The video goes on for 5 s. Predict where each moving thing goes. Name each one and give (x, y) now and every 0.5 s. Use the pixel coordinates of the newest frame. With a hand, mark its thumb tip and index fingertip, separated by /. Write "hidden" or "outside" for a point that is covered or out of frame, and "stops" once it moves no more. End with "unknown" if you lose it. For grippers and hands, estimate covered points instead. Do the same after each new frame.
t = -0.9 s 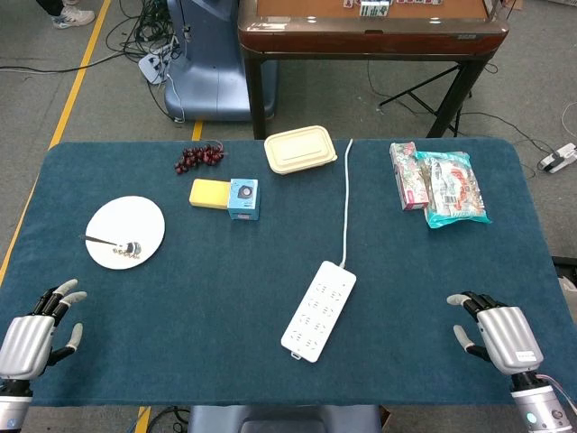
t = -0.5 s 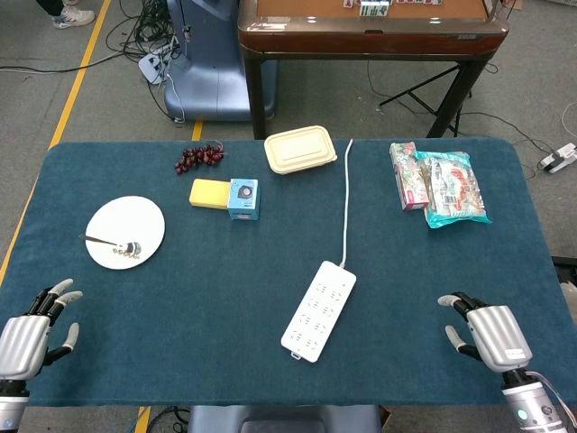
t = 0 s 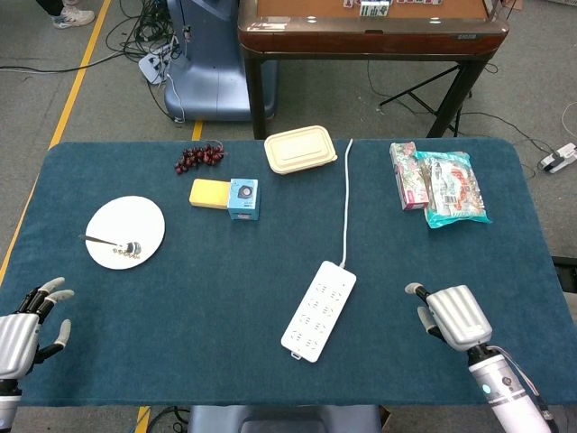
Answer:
right robot hand: (420, 309)/(407, 290) (390, 298)/(374, 280) (366, 294)/(349, 275) (354, 296)/(338, 277) (352, 296)/(336, 279) (352, 296)/(336, 279) (351, 297)/(335, 279) (356, 293)/(340, 273) (398, 295)/(383, 266) (459, 312)/(452, 274) (484, 318)/(482, 281)

